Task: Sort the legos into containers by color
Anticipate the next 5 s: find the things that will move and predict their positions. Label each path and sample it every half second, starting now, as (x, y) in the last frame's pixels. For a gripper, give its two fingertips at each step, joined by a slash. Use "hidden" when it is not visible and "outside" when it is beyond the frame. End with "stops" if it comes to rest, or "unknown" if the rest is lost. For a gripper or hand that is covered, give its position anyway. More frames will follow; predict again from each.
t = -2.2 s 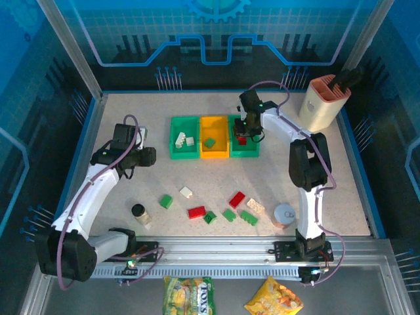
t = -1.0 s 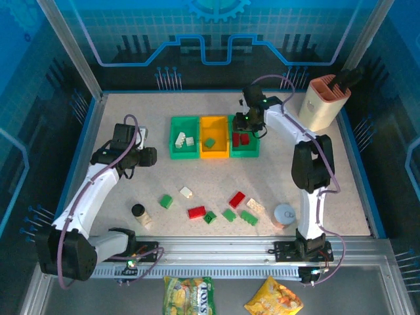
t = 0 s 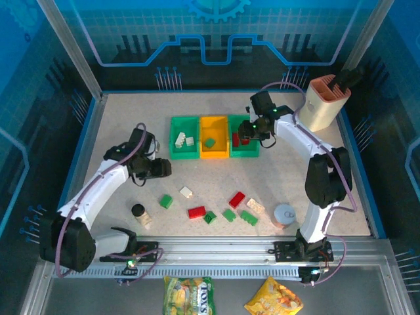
square green lego brick: (166, 201) (166, 201) (166, 201) (168, 203) (168, 203) (169, 203) (183, 183) (202, 158) (216, 142) stops
robot's left gripper: (154, 173)/(168, 172) (157, 192)/(173, 190) (162, 200)/(177, 199) (164, 203)/(175, 202) (164, 203)/(173, 202) (166, 201)/(173, 201) (176, 184)/(183, 184) (200, 156)/(207, 156) (214, 140)/(221, 140) (218, 139)/(224, 140) (212, 141)/(220, 142)
robot's right gripper: (241, 136)/(250, 136) (243, 136)/(252, 137) (245, 137)/(254, 138) (246, 138)/(255, 139) (247, 136)/(255, 137) (247, 135)/(256, 136) (251, 138)/(260, 139) (258, 148)/(267, 148) (264, 152)/(274, 152) (268, 155)/(278, 155) (268, 155)/(278, 156)

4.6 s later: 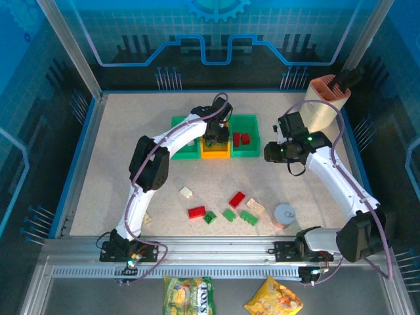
red lego brick: (237, 199) (237, 199) (237, 199) (237, 199) (237, 199) (237, 199) (237, 199) (237, 199) (237, 199) (238, 194) (242, 172)
robot's left gripper: (217, 140)/(223, 141) (212, 140)/(220, 142) (211, 140)/(220, 141) (205, 142)/(215, 144) (196, 150)/(206, 151) (185, 157)/(196, 158) (176, 161)/(187, 161) (176, 161)/(187, 161) (176, 161)/(187, 161) (176, 161)/(187, 161) (172, 164)/(183, 164)
robot's right gripper: (268, 155)/(278, 155) (268, 155)/(278, 156) (268, 155)/(278, 156) (263, 161)/(273, 160) (246, 173)/(256, 171) (233, 191)/(245, 184) (230, 203)/(241, 192) (231, 206)/(243, 192) (232, 205)/(242, 194) (233, 200)/(243, 191) (236, 173)/(249, 168)

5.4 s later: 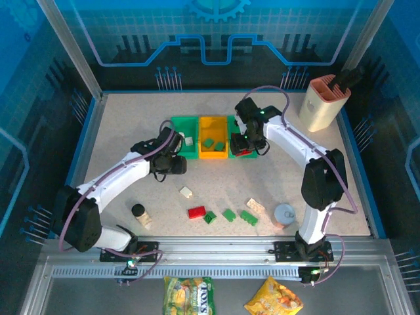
robot's left gripper: (170, 168)/(181, 168) (169, 169)/(180, 168) (166, 169)/(177, 168) (165, 168)/(177, 168) (167, 172)/(178, 171) (174, 186)/(187, 185) (179, 199)/(195, 198) (181, 208)/(199, 205) (185, 210)/(205, 207) (187, 211)/(205, 209) (189, 211)/(204, 209)
robot's right gripper: (236, 152)/(250, 149) (237, 145)/(251, 144) (236, 144)/(250, 143) (236, 142)/(253, 141) (237, 141)/(254, 140) (240, 143)/(257, 143) (240, 145)/(257, 144) (242, 144)/(258, 143) (247, 144)/(264, 144) (249, 146)/(265, 147) (251, 146)/(268, 147)

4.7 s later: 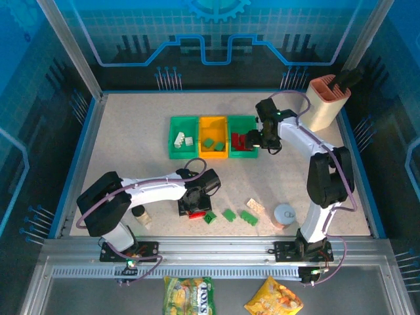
red lego brick: (197, 212) (198, 210) (200, 196) (210, 169) (229, 146) (240, 133) (241, 132) stops
robot's left gripper: (188, 212)/(204, 209) (190, 209)/(205, 208) (190, 197)/(205, 195) (199, 167)/(214, 166) (223, 141)/(238, 141) (234, 130)/(247, 130) (235, 121)/(249, 121) (234, 120)/(249, 121) (234, 120)/(250, 121) (231, 123)/(246, 124) (212, 135)/(228, 137)
robot's right gripper: (250, 147)/(266, 147) (252, 145)/(269, 146) (256, 147)/(274, 148) (264, 153)/(282, 153) (274, 161)/(293, 162) (279, 166)/(298, 168) (279, 167)/(299, 169) (280, 168)/(300, 170) (280, 168)/(300, 170) (279, 168)/(299, 170) (266, 174)/(284, 173)

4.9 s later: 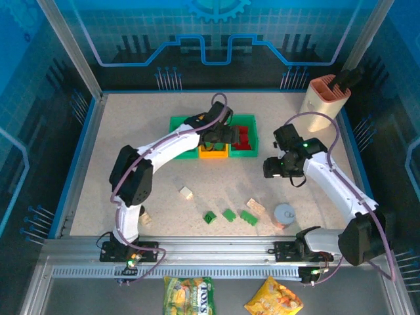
long green lego brick: (249, 218) (249, 218) (249, 218) (249, 218) (248, 219) (245, 212) (236, 188) (223, 158) (213, 137) (209, 132) (209, 131)
robot's left gripper: (217, 134)/(233, 135) (186, 143)/(202, 143) (156, 149)/(173, 147) (149, 154)/(165, 152) (146, 152)/(162, 149) stops
robot's right gripper: (269, 173)/(287, 172) (256, 183)/(272, 179) (248, 201)/(261, 193) (242, 217)/(250, 210) (243, 219)/(248, 214) (239, 214)/(244, 210) (231, 185)/(236, 182) (217, 150)/(223, 149) (208, 130)/(213, 130) (205, 128)/(210, 129) (202, 128)/(210, 130)

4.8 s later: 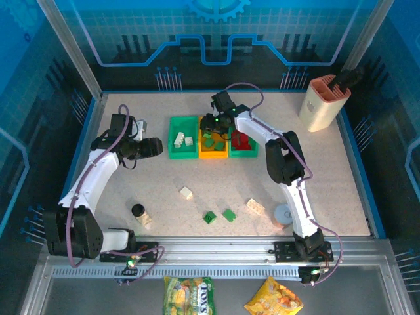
square green lego brick: (209, 217) (209, 217) (209, 217) (209, 217) (209, 217) (209, 217) (209, 217) (209, 218) (208, 210) (206, 200) hidden
robot's right gripper: (203, 128)/(210, 130) (203, 125)/(211, 127) (207, 139)/(216, 138) (206, 160)/(210, 151) (206, 193)/(203, 180) (213, 219)/(205, 206) (214, 221)/(207, 209) (215, 222)/(210, 214) (213, 217)/(210, 209) (209, 192)/(208, 184) (213, 152)/(215, 145)

